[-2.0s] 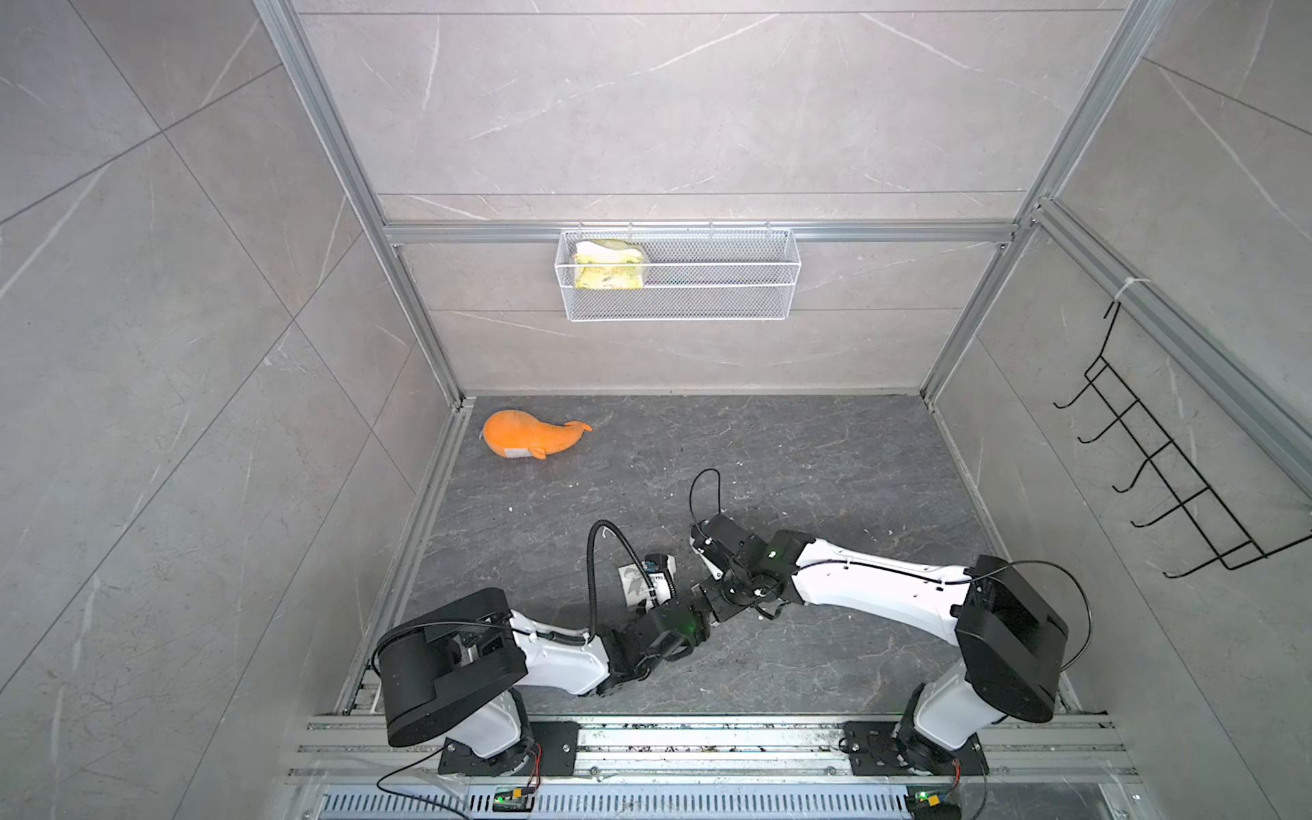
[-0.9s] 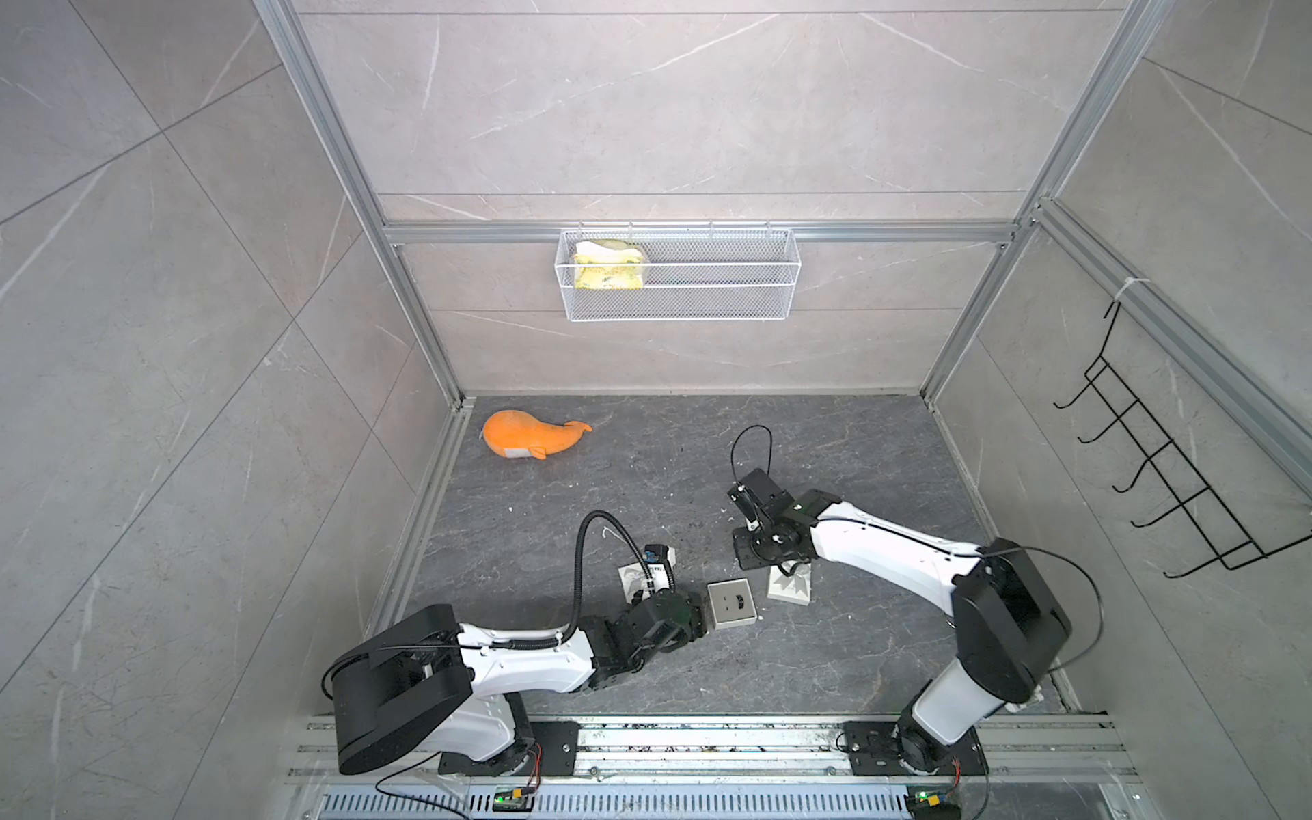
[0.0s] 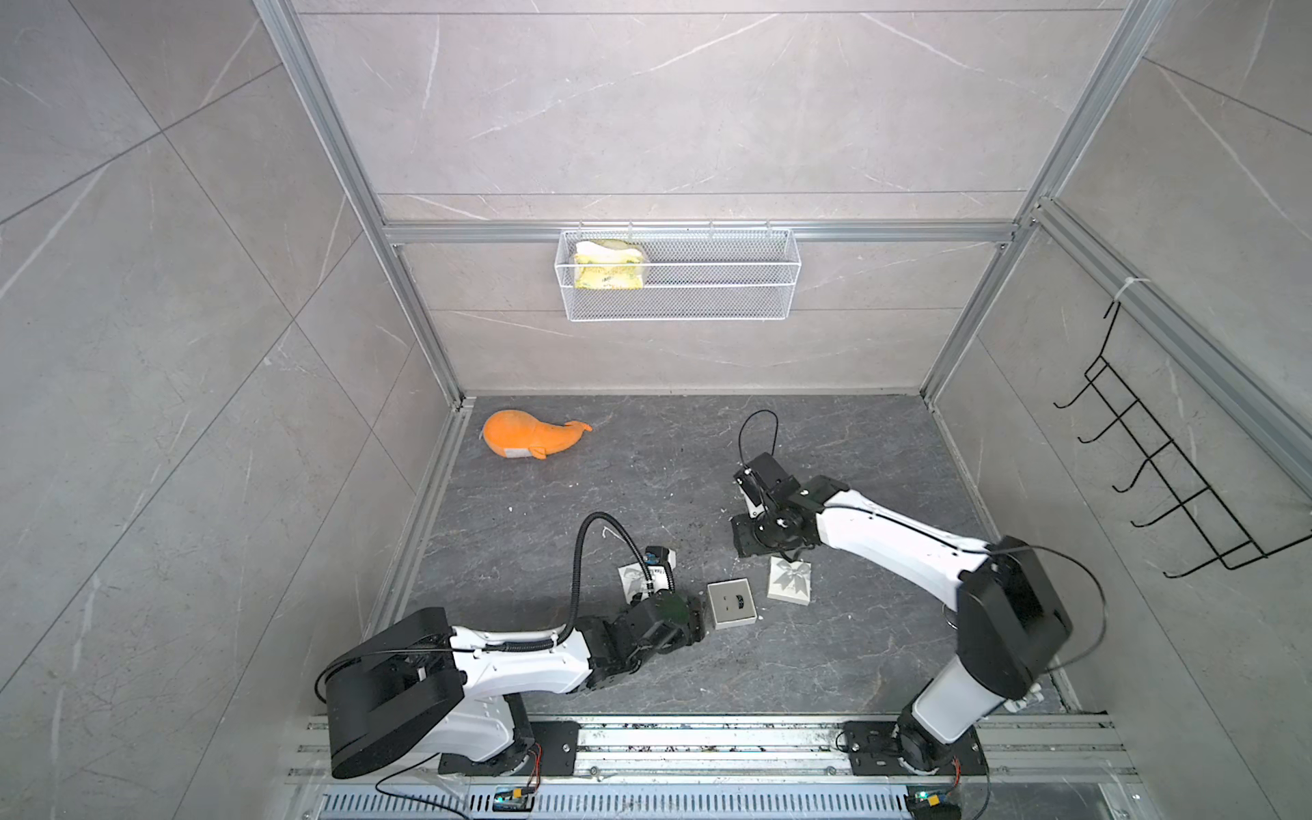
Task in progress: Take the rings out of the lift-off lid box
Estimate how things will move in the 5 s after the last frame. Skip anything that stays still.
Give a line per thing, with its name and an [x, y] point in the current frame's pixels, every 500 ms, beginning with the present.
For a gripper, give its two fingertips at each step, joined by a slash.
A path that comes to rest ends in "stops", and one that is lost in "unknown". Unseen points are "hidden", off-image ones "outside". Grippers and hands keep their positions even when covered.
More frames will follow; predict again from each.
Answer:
robot's left gripper: [671, 598]/[707, 601] [677, 608]/[713, 612] [692, 600]/[728, 602] [691, 605]/[726, 607] [696, 603]/[730, 605] [696, 604]/[727, 605] [696, 604]/[727, 605] [697, 601]/[728, 602] [702, 598]/[732, 598] stops
robot's right gripper: [735, 545]/[761, 541] [736, 603]/[757, 597] [735, 608]/[753, 603] [738, 606]/[753, 601] [738, 598]/[752, 593] [735, 602]/[747, 599] [734, 602]/[743, 599] [739, 598]/[742, 597] [735, 592]/[738, 592] stops

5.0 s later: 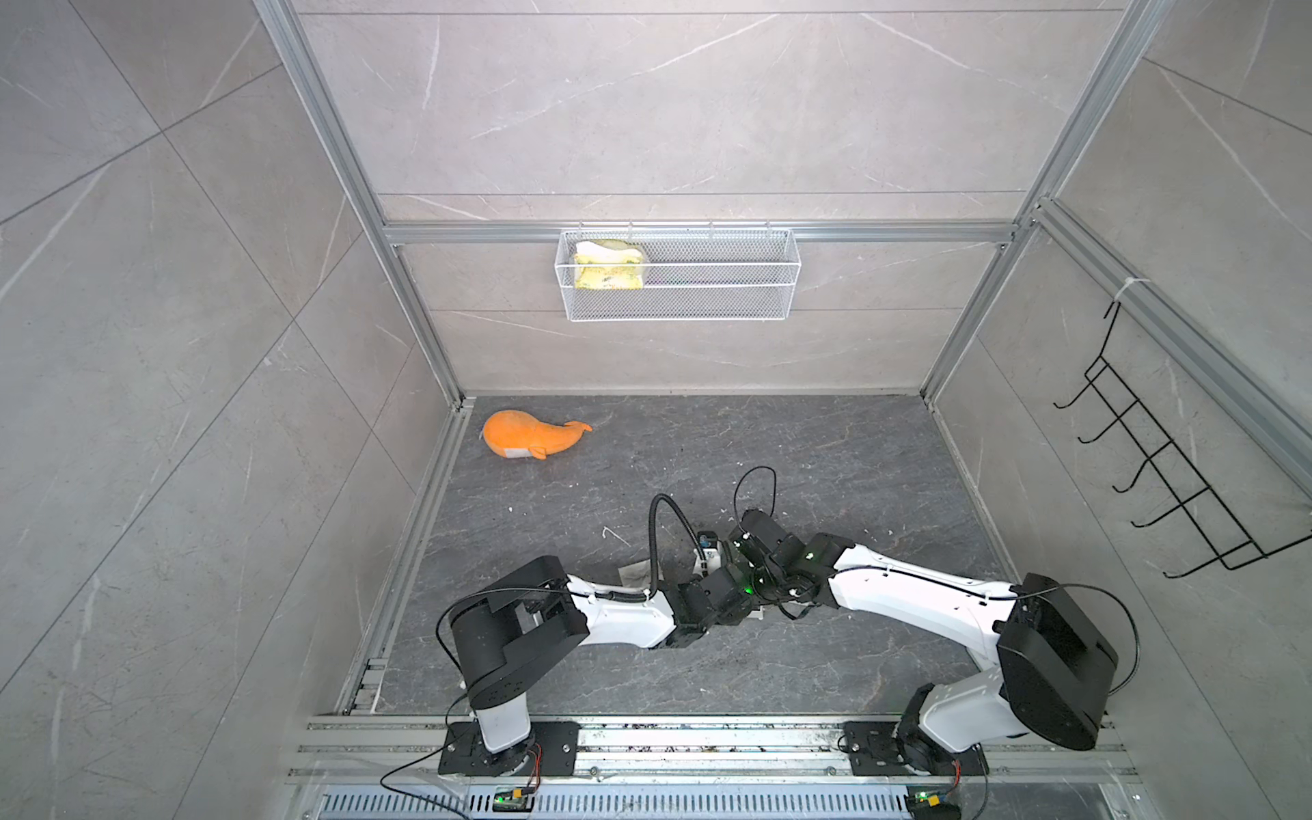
robot's left gripper: [709, 594]/[739, 596] [709, 594]/[739, 596] [696, 599]/[730, 601] [684, 597]/[723, 601] [679, 597]/[719, 601] [680, 597]/[719, 601] [680, 595]/[720, 598] [669, 591]/[720, 594] [670, 579]/[720, 582] [638, 565]/[692, 568] [625, 572]/[680, 576]
robot's right gripper: [742, 588]/[744, 587] [743, 585]/[746, 586] [758, 562]/[761, 563] [754, 548]/[757, 549] [744, 545]/[766, 546] [738, 589]/[740, 589] [733, 598]/[734, 598] [737, 592]/[737, 592] [720, 573]/[764, 569] [753, 576]/[806, 576] [762, 586]/[814, 587]

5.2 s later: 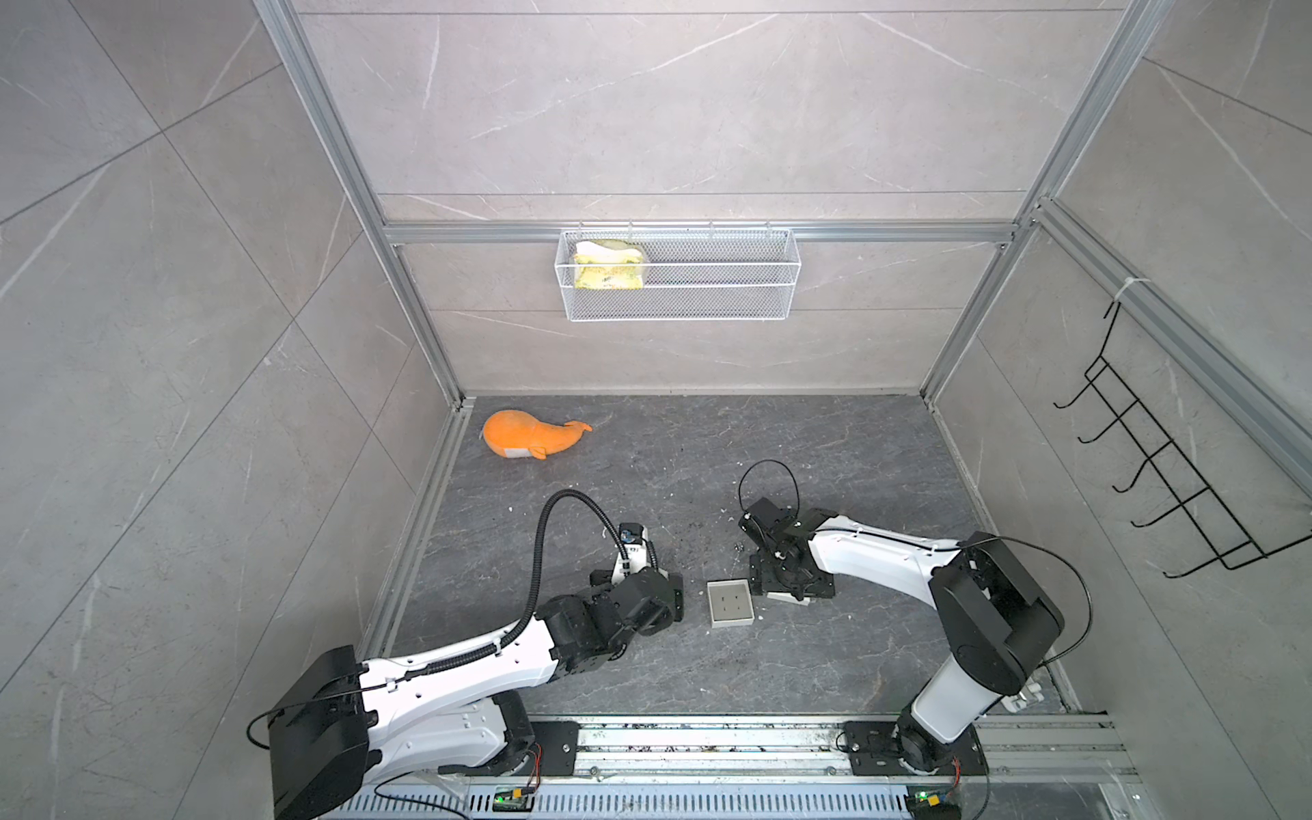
white lift-off lid with bow: [789, 580] [789, 580] [795, 580] [761, 584] [740, 588] [738, 597] stops
robot's left gripper: [623, 574]/[678, 578] [621, 574]/[676, 578] [618, 575]/[673, 578] [583, 566]/[638, 559] [576, 576]/[630, 569] [574, 580]/[628, 573] stops
robot's right gripper: [763, 586]/[813, 588] [768, 584]/[810, 586] [776, 583]/[815, 585] [736, 587]/[775, 584] [716, 593]/[755, 589] [715, 602]/[753, 596] stops

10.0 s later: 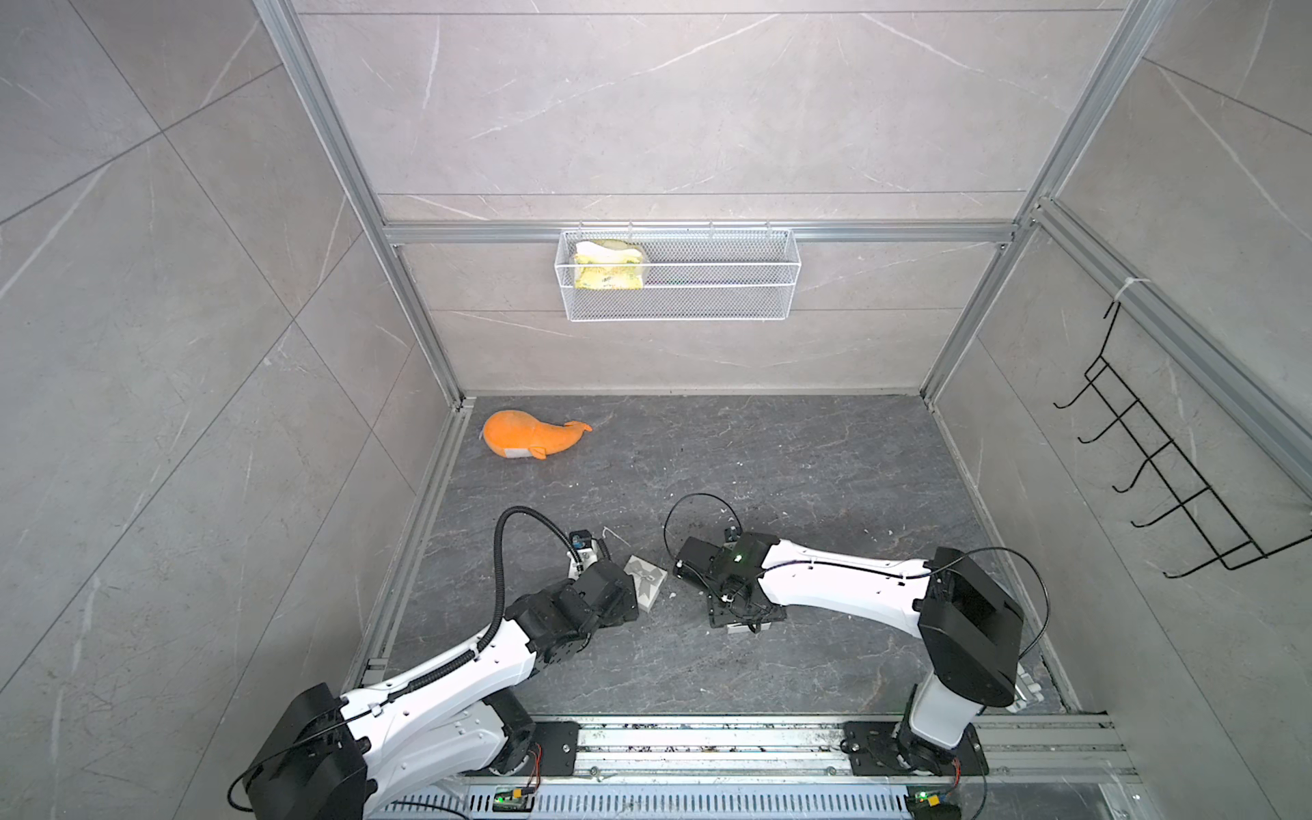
robot's right gripper: [725, 611]/[766, 606] [729, 613]/[769, 611] [730, 613]/[770, 613] [734, 612]/[775, 613] [735, 623]/[779, 624] [742, 625]/[790, 626] [739, 615]/[790, 614] stops

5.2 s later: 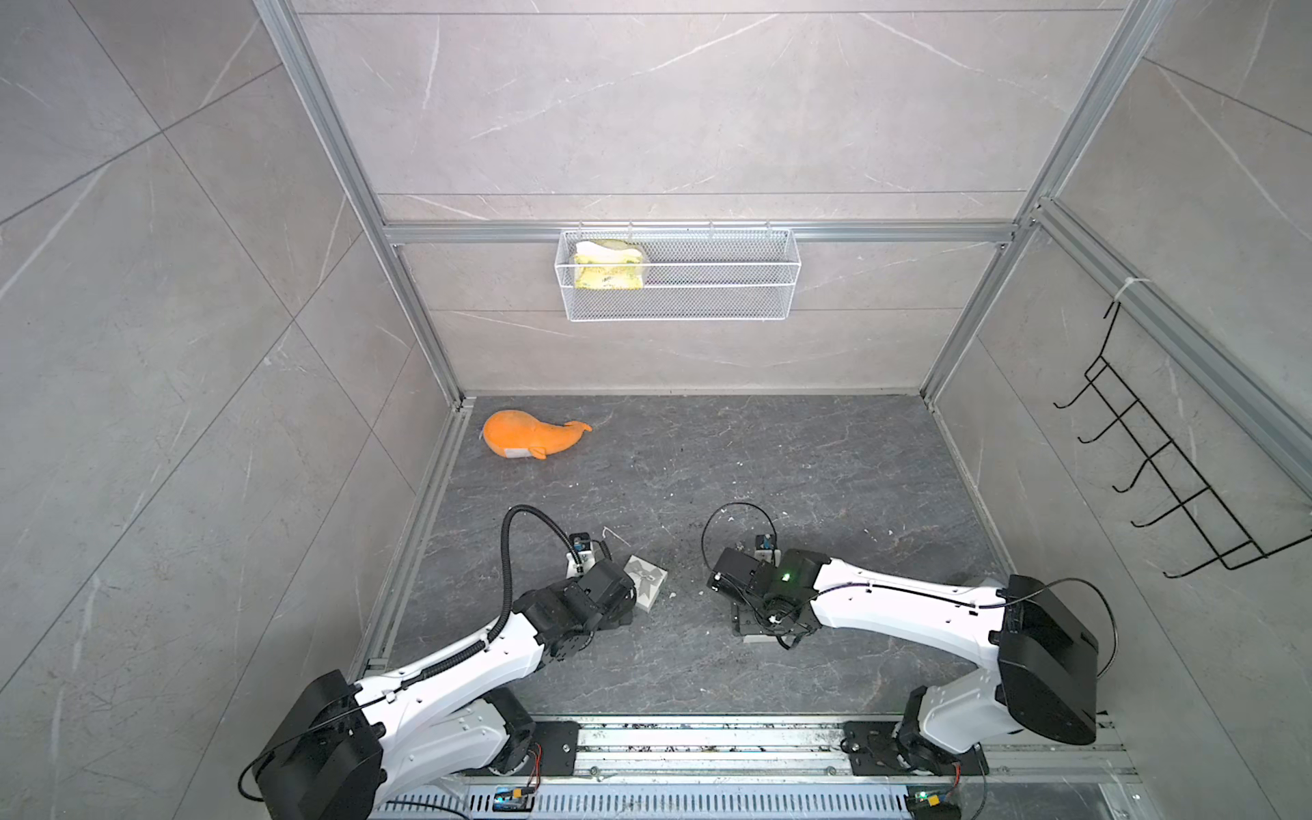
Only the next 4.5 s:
robot's left gripper: [565, 599]/[619, 594] [565, 600]/[619, 594] [565, 600]/[619, 594] [565, 599]/[620, 594] [565, 599]/[620, 594] [565, 599]/[620, 594] [565, 600]/[619, 594] [561, 593]/[615, 586] [557, 591]/[611, 583] [534, 581]/[588, 562]
robot's right gripper: [744, 617]/[787, 616] [741, 618]/[783, 618] [742, 616]/[783, 615] [743, 616]/[785, 614] [745, 621]/[786, 620] [742, 624]/[787, 623] [743, 598]/[791, 596] [751, 612]/[779, 610] [748, 615]/[778, 614] [665, 583]/[714, 573]

